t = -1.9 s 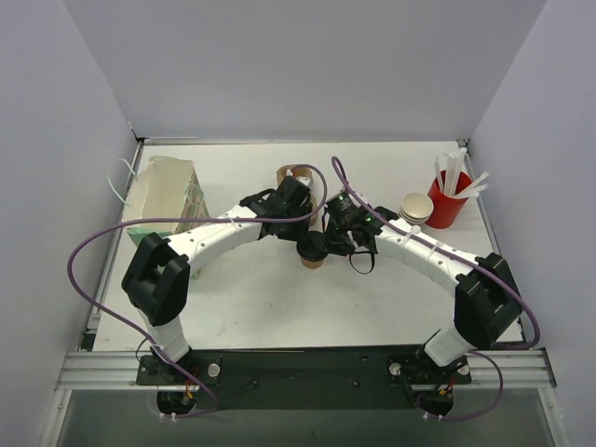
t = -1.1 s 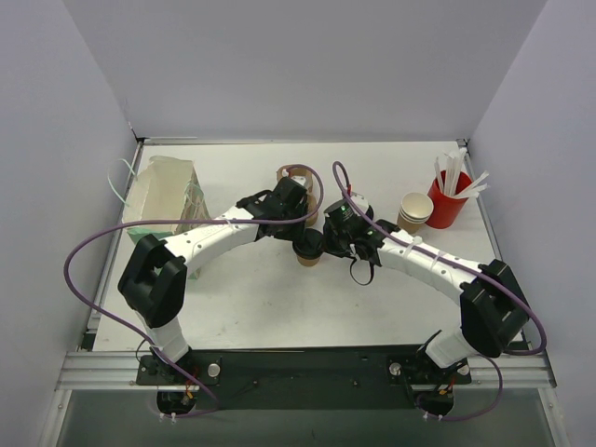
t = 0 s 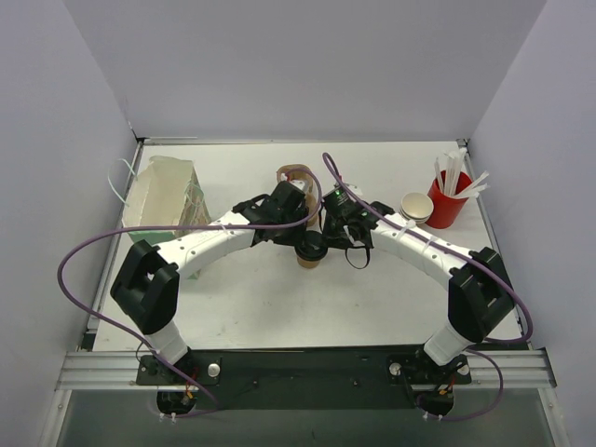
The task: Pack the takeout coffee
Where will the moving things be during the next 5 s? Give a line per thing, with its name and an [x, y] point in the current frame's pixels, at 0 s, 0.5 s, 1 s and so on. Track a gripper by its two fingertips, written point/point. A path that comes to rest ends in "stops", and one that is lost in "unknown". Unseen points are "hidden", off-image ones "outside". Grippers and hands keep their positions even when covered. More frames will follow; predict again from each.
brown coffee cup with black lid: [310, 250] [311, 250] [312, 250] [312, 250] [312, 250] [313, 250] [352, 257] [414, 272] [422, 274] [429, 277] [429, 277]
robot's left gripper: [294, 242]/[306, 243] [289, 241]/[307, 243] [274, 228]/[292, 229] [264, 220]/[283, 220] [263, 222]/[282, 222] [263, 223]/[281, 222] [263, 225]/[282, 225] [265, 227]/[284, 228] [265, 229]/[283, 230] [265, 229]/[283, 230] [278, 199]/[290, 198]
robot's right gripper: [324, 243]/[326, 244] [324, 245]/[332, 246] [315, 238]/[331, 240] [298, 241]/[323, 238] [297, 245]/[324, 241] [299, 244]/[323, 240] [334, 250]/[358, 250] [407, 263]/[431, 274] [418, 264]/[444, 280] [418, 257]/[447, 276] [391, 232]/[424, 245]

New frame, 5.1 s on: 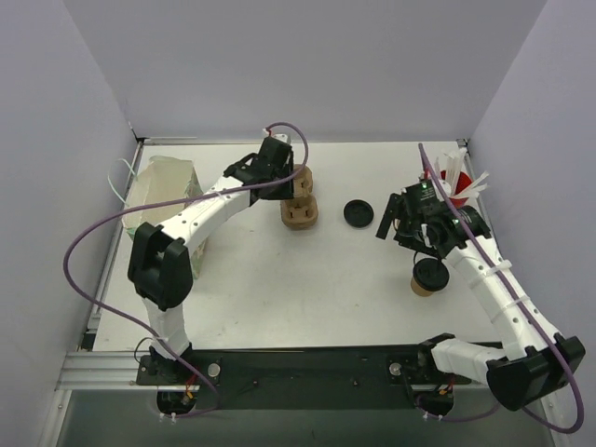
brown pulp cup carrier: [298, 196] [298, 196] [298, 196] [297, 197] [295, 197] [292, 196] [290, 195] [290, 195] [293, 198] [303, 207] [317, 273]
stack of brown pulp cup carriers: [298, 198] [298, 198] [298, 198] [297, 199] [295, 200] [292, 200] [290, 201] [289, 203] stops
robot's left gripper: [280, 194]/[292, 193] [278, 187]/[288, 187] [282, 191]/[289, 190] [284, 190]/[286, 190] [284, 190]/[285, 189] [285, 187]/[285, 187] [280, 186]/[280, 186] [279, 193]/[280, 193] [280, 186]/[281, 185] [294, 196]/[294, 196] [316, 268]/[316, 268]
robot's right gripper: [383, 235]/[416, 246] [372, 237]/[405, 247] [370, 237]/[402, 247] [368, 238]/[401, 247] [368, 238]/[400, 247] [368, 239]/[400, 248] [366, 240]/[398, 249] [358, 243]/[391, 250] [358, 242]/[391, 249] [358, 232]/[391, 236] [339, 269]/[370, 264]

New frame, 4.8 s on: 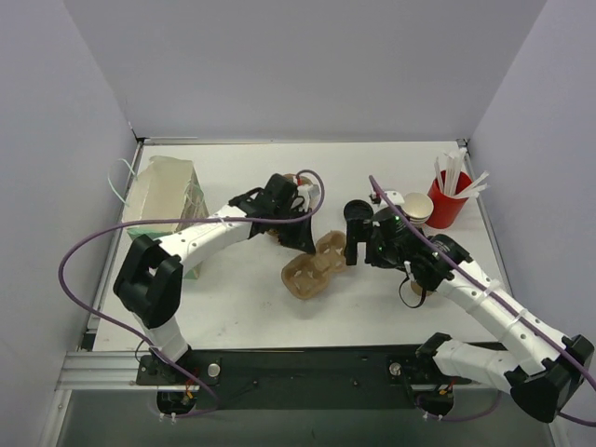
brown pulp cup carrier: [317, 264] [317, 289] [317, 290] [317, 290] [317, 290] [317, 290] [315, 286] [315, 283] [317, 277] [317, 277] [320, 263]
green and cream paper bag: [168, 217] [168, 217] [168, 217] [168, 217] [168, 217] [168, 217] [168, 217] [168, 217] [168, 217] [169, 217] [195, 212]
robot's left gripper: [314, 251]/[314, 251] [312, 271]/[323, 274] [278, 218]/[294, 219] [247, 182]/[265, 181] [225, 176]/[243, 173] [208, 178]/[227, 175] [154, 156]/[173, 152] [116, 190]/[134, 186] [122, 189]/[139, 185] [129, 187]/[137, 186] [176, 182]/[176, 182]
robot's right gripper: [345, 252]/[378, 249] [329, 280]/[358, 272] [312, 289]/[336, 276] [305, 292]/[325, 279] [307, 295]/[325, 284] [309, 292]/[322, 283] [310, 287]/[320, 280] [310, 284]/[320, 277] [311, 279]/[321, 272] [311, 278]/[321, 272] [313, 263]/[323, 256]

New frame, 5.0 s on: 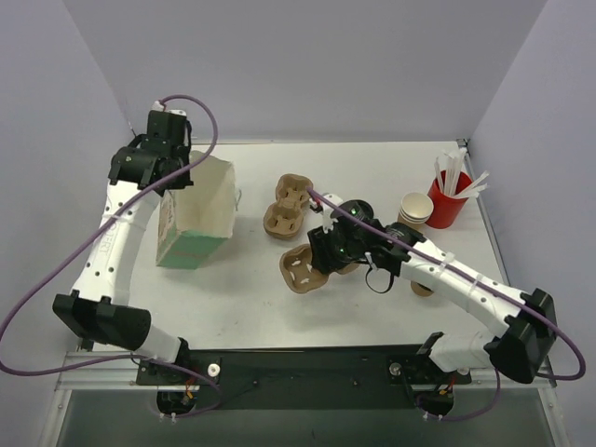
brown pulp cup carrier: [320, 263] [319, 235] [292, 242] [277, 253] [268, 265] [272, 265] [278, 265] [294, 266] [306, 268] [315, 271] [316, 271]
green and cream paper bag: [196, 212] [226, 241] [234, 252] [243, 256] [254, 258] [265, 262] [276, 266] [293, 268] [305, 270] [314, 273] [315, 273]
robot's left gripper: [175, 182]/[175, 182] [224, 219]/[224, 219] [238, 224]/[238, 224] [242, 223]/[242, 223] [250, 223]/[250, 223] [257, 227]/[257, 227] [271, 227]/[271, 227] [292, 227]/[292, 227] [303, 231]/[303, 231] [297, 233]/[297, 233] [298, 233]/[298, 233]
robot's right gripper: [313, 263]/[323, 257] [315, 236]/[325, 227] [289, 241]/[297, 231] [272, 253]/[279, 242] [260, 270]/[265, 258] [267, 266]/[272, 254] [276, 258]/[282, 248] [295, 259]/[302, 250] [309, 261]/[316, 252] [313, 273]/[319, 265] [313, 277]/[319, 268]

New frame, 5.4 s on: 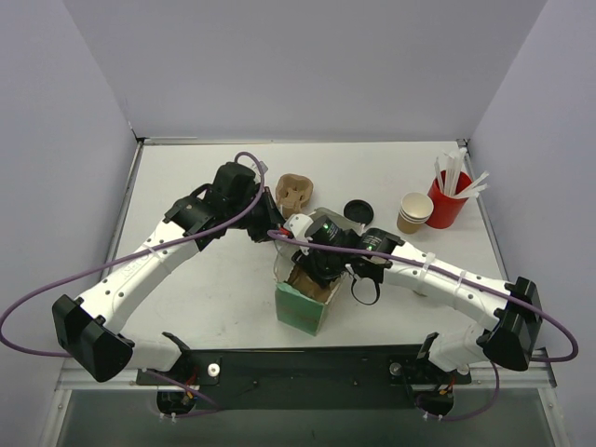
brown pulp cup carrier: [316, 272] [316, 272] [316, 272] [317, 271] [317, 268] [310, 268] [297, 267] [275, 257] [267, 256] [272, 255] [280, 254]
green and cream paper bag: [314, 273] [314, 273] [315, 271] [317, 269] [317, 265] [312, 264] [297, 259] [279, 254] [267, 255] [274, 256] [286, 256]
robot's left gripper: [295, 234]/[295, 234] [294, 234]/[294, 234] [294, 234]/[294, 234] [295, 234]/[295, 234] [298, 227]/[298, 227] [294, 229]/[294, 229] [280, 223]/[280, 223] [269, 219]/[269, 219] [255, 221]/[255, 221] [268, 234]/[268, 234] [276, 226]/[276, 226]
robot's right gripper: [311, 276]/[317, 267] [310, 276]/[317, 267] [309, 277]/[317, 265] [308, 278]/[318, 264] [308, 273]/[322, 256] [299, 238]/[319, 223] [326, 188]/[350, 184] [328, 174]/[351, 176] [321, 182]/[344, 185] [364, 208]/[387, 215] [392, 223]/[414, 235]

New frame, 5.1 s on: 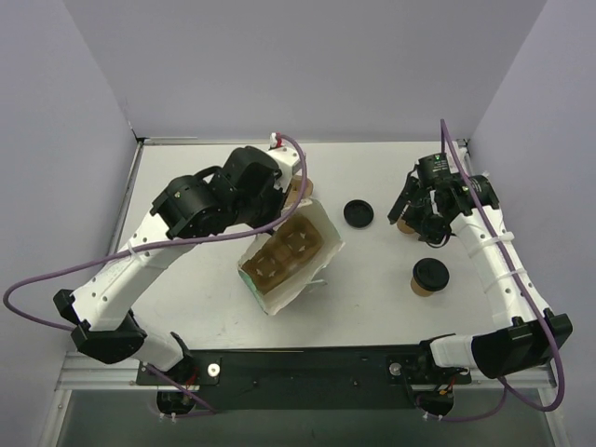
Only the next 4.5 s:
brown pulp cup carrier: [281, 254] [293, 245] [282, 263] [287, 257] [290, 258] [291, 260] [294, 260] [305, 262] [315, 268] [325, 273]
green and cream paper bag: [289, 256] [304, 238] [281, 256] [295, 250] [295, 255] [294, 257] [294, 255] [302, 252] [314, 255] [327, 258]
robot's left gripper: [279, 217]/[279, 217] [295, 199]/[295, 199] [267, 245]/[267, 245] [275, 225]/[275, 225] [278, 227]/[278, 227] [278, 228]/[278, 228] [278, 228]/[278, 228] [283, 218]/[283, 218] [285, 222]/[285, 222] [277, 228]/[291, 228]
robot's right gripper: [393, 223]/[415, 236] [390, 215]/[413, 227] [380, 220]/[405, 230] [361, 205]/[386, 212] [331, 232]/[354, 235] [318, 255]/[337, 257] [326, 261]/[331, 261] [321, 233]/[321, 233] [330, 231]/[330, 231] [347, 246]/[347, 246]

